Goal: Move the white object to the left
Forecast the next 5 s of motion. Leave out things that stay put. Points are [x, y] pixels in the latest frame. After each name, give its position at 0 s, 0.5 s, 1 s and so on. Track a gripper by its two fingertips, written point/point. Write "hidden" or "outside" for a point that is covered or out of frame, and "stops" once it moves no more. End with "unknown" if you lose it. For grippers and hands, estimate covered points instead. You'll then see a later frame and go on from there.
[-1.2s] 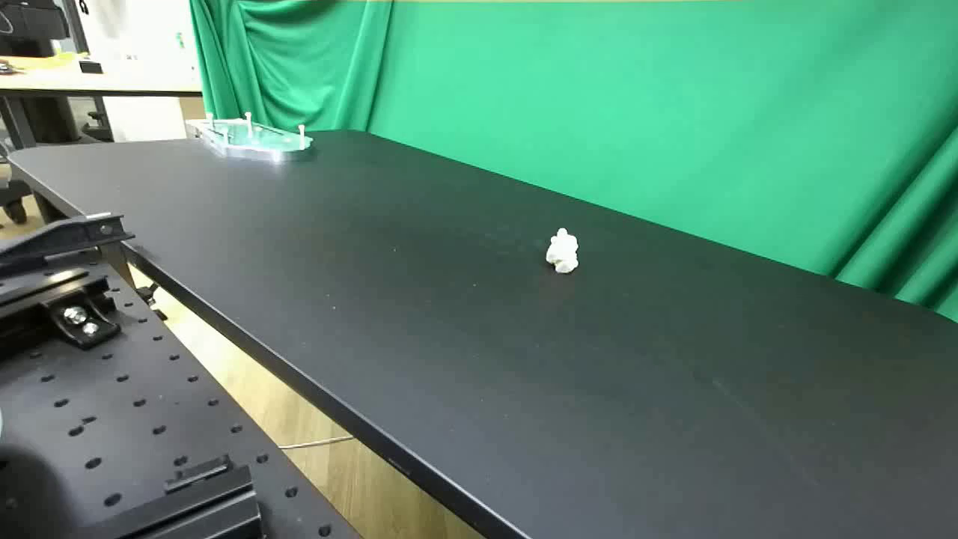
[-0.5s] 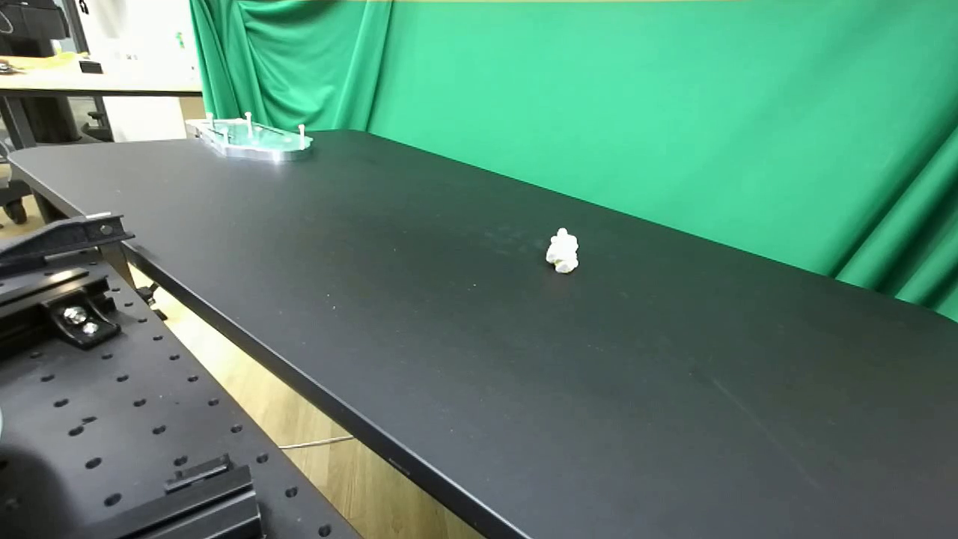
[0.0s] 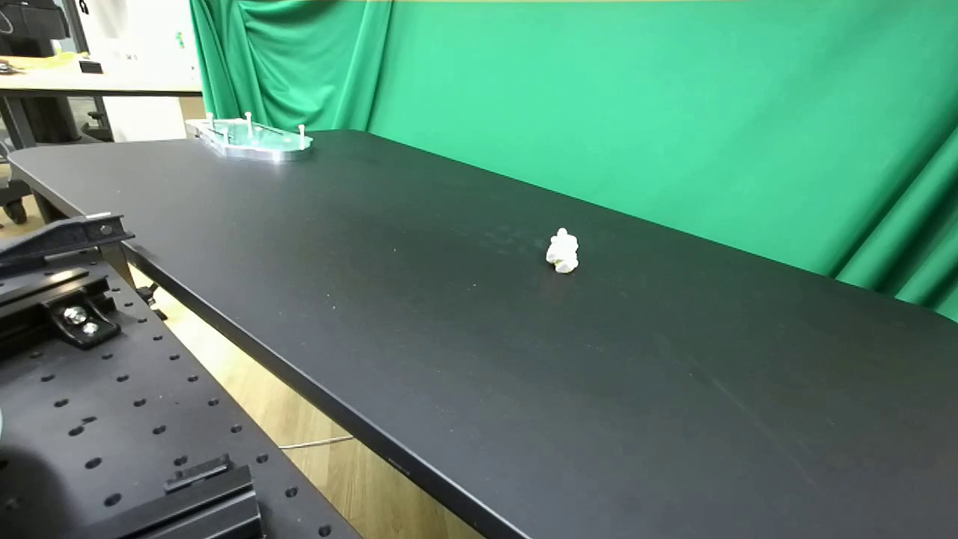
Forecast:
gripper: outside outside outside [548, 15]/[439, 3] [553, 15]/[445, 3] [688, 61]/[562, 35] [773, 153]/[652, 122] [727, 182]/[637, 157] [653, 197]/[583, 175] [628, 217]/[564, 202] [611, 239]/[549, 225]

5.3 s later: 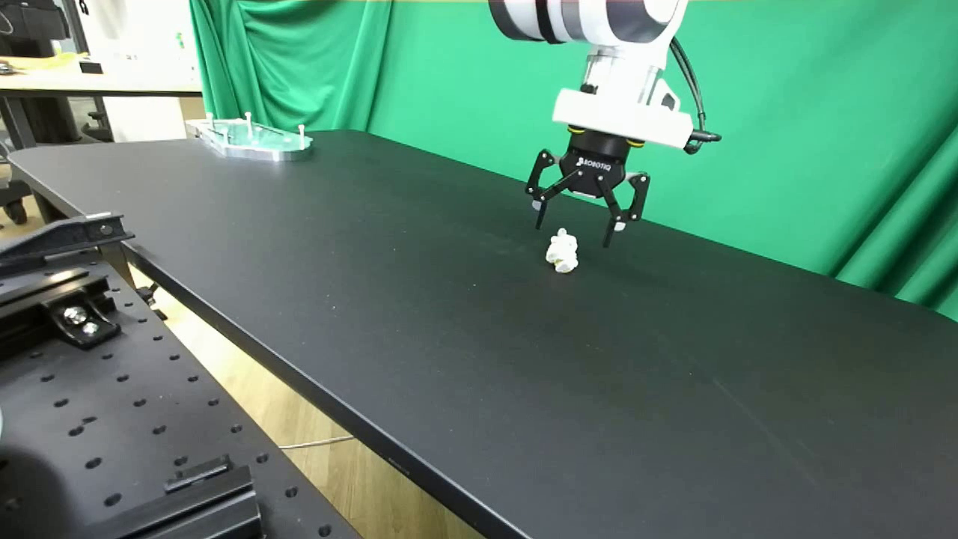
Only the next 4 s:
small white figurine: [563, 252] [563, 251] [560, 247] [550, 207] [513, 201] [473, 203] stops
gripper: [602, 246]/[541, 231] [579, 260]/[545, 250] [571, 254]/[551, 248] [566, 213]/[548, 209] [509, 190]/[492, 185] [482, 211]/[466, 205] [492, 220]/[461, 208] [509, 212]/[461, 198] [528, 194]/[480, 189]

